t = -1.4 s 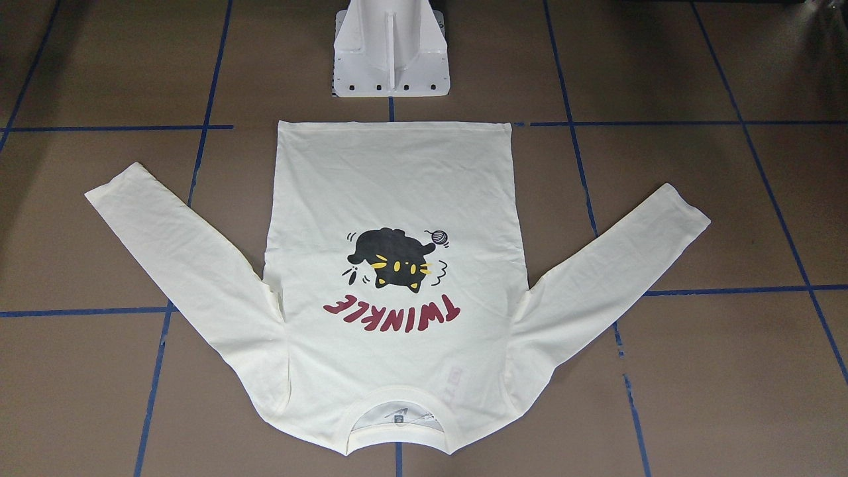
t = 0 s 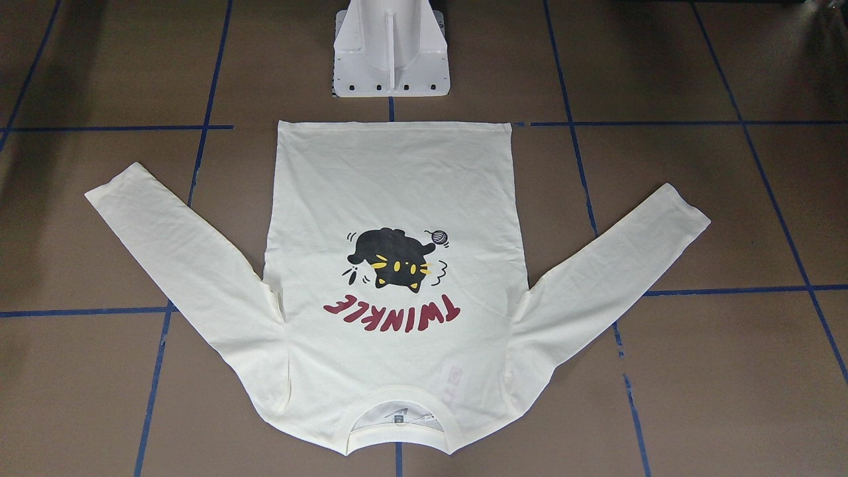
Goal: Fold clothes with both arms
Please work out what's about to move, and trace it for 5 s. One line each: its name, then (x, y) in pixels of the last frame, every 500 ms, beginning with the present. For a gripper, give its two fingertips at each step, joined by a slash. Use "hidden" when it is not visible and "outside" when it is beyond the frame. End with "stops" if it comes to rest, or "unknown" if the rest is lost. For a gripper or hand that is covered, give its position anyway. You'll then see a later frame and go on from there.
white long-sleeved shirt with cat print: (395, 288) (395, 288) (395, 288) (395, 288) (395, 288) (395, 288) (395, 288) (395, 288) (401, 289) (410, 290) (419, 291)
robot's right gripper: outside (23, 233)/outside (96, 227)/(60, 233) (127, 223)/(98, 223) (114, 206)/(86, 206) (113, 201)/(85, 201) (113, 200)/(85, 200) (105, 202)/(102, 202) (115, 196)/(114, 196) (168, 217)/(168, 216) (274, 234)/(273, 234)

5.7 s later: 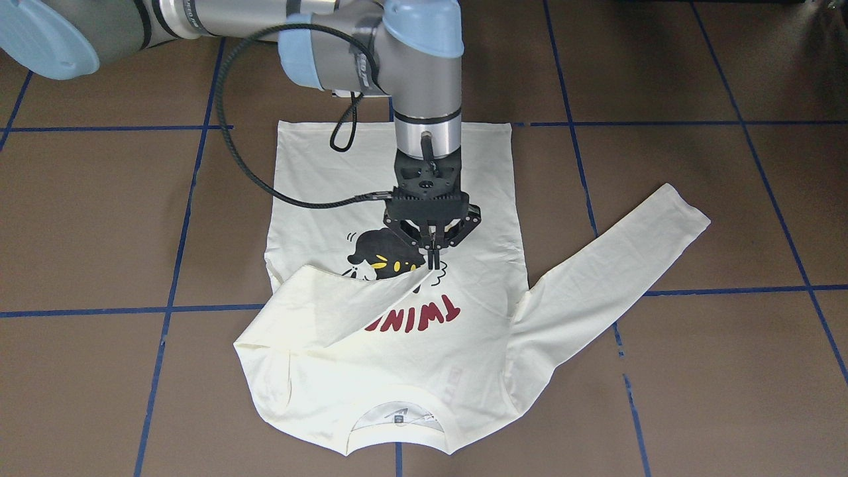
robot's left gripper: outside outside outside outside outside (783, 206)/(733, 177) (721, 192)/(678, 169) (699, 189)/(659, 169) (691, 195)/(656, 177) (681, 197)/(657, 185) (670, 202)/(664, 199)
robot's right gripper: (435, 265)/(434, 265) (496, 280)/(493, 280) (544, 275)/(514, 274) (527, 287)/(465, 279) (358, 312)/(292, 313) (144, 307)/(72, 324) (37, 268)/outside (26, 256)/outside stops

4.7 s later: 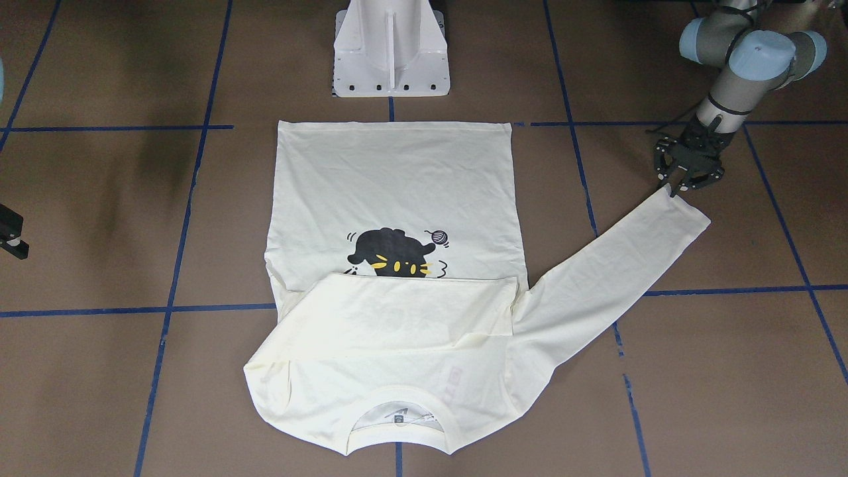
white long-sleeved shirt with cat print: (427, 291) (420, 293) (413, 294) (406, 295) (395, 293) stops
robot's left gripper: (673, 197)/(660, 191) (663, 210)/(661, 209) (655, 264)/(653, 263) (576, 299)/(573, 298) (389, 289)/(387, 289) (340, 271)/(338, 270) (301, 260)/(298, 259) (329, 270)/(281, 251) (446, 313)/(390, 288) (646, 353)/(582, 317) (733, 360)/(663, 319)
robot's right gripper: (25, 254)/outside (24, 254)/outside (25, 254)/outside (24, 255)/outside (19, 255)/outside (17, 255)/outside (17, 255)/outside (25, 259)/outside (108, 267)/(38, 293) (246, 274)/(182, 292) (335, 285)/(287, 294)

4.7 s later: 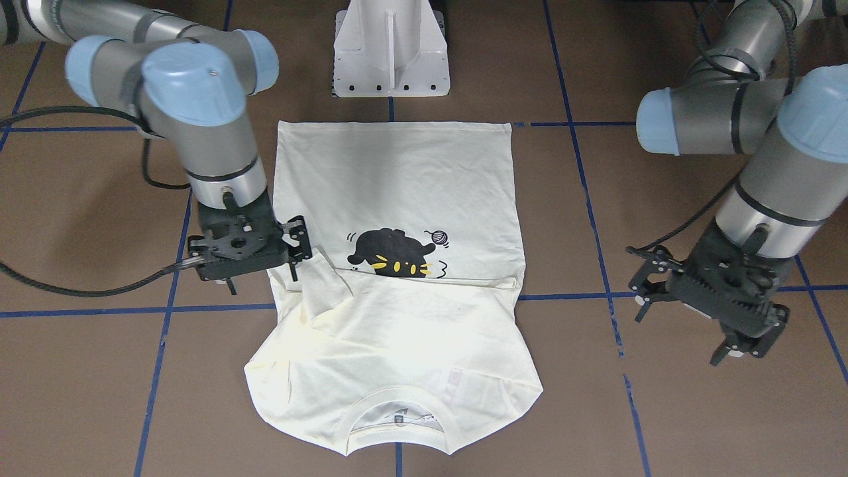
robot's left gripper: (710, 360)/(641, 320) (739, 359)/(669, 318) stops
robot's right gripper: (295, 277)/(238, 290) (362, 288)/(320, 296) (366, 293)/(338, 297) (359, 296)/(334, 300) (356, 294)/(334, 297) (354, 292)/(333, 296) (343, 294)/(336, 296) (336, 299)/(334, 299) (292, 305)/(290, 305) (266, 314)/(264, 314) (270, 315)/(252, 319)

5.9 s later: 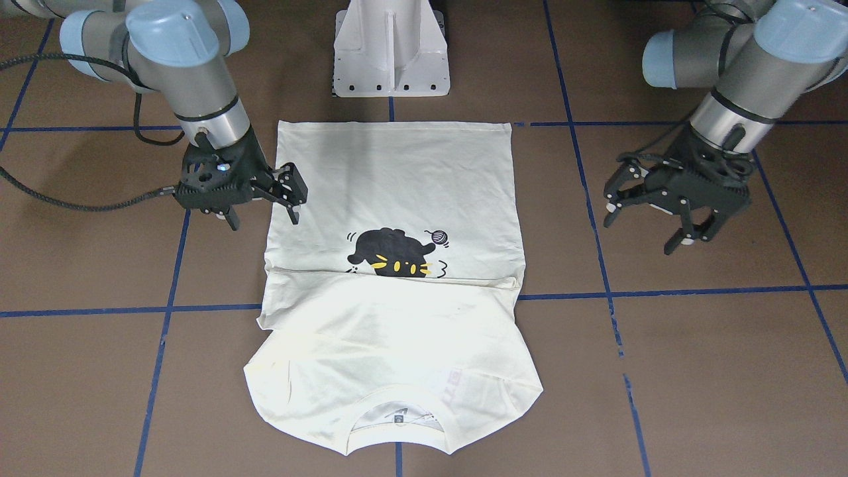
robot's left gripper: (666, 254)/(609, 228) (566, 191)/(525, 176) (513, 142)/(487, 137) (515, 130)/(490, 127) (515, 130)/(492, 128) (511, 130)/(492, 128) (511, 130)/(492, 129) (512, 130)/(493, 129) (511, 131)/(492, 130) (503, 132)/(494, 131) (500, 132)/(499, 132)
robot's right gripper: (296, 222)/(241, 228) (284, 162)/(242, 164) (281, 135)/(247, 135) stops

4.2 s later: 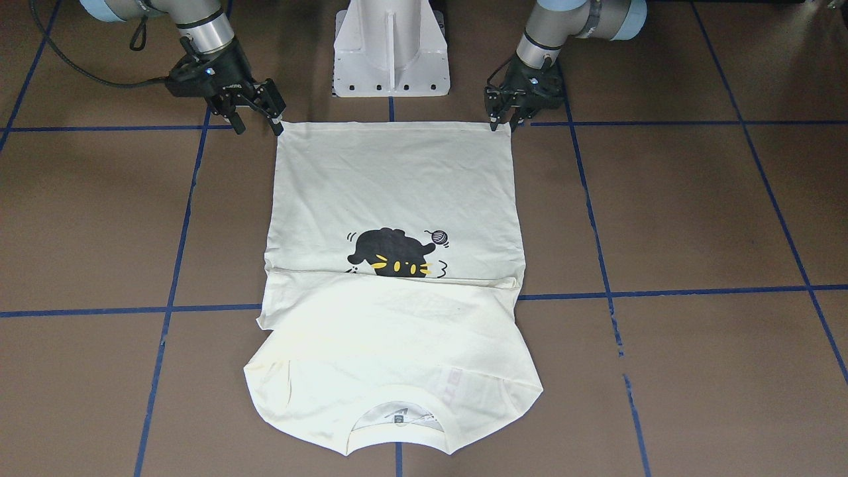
white long-sleeved shirt with cat print: (394, 293) (394, 293) (394, 293) (394, 293) (394, 293) (394, 293) (394, 293) (393, 279) (391, 234) (389, 188) (389, 205)
robot's left gripper: (509, 131)/(492, 130) (500, 131)/(498, 131) (500, 132)/(499, 131) (499, 136)/(498, 136) (500, 140)/(499, 140) (500, 141)/(499, 141) (501, 141)/(500, 141) (501, 141)/(500, 141) (499, 110)/(498, 110) (509, 23)/(508, 23) (508, 73)/(507, 73)
robot's right gripper: (280, 135)/(244, 134) (280, 135)/(244, 134) (282, 134)/(249, 132) (281, 131)/(258, 127) (291, 131)/(270, 126) (293, 130)/(273, 126) (291, 131)/(274, 127) (284, 129)/(283, 129) (281, 94)/(280, 94) (267, 23)/(266, 23) (255, 44)/(254, 44)

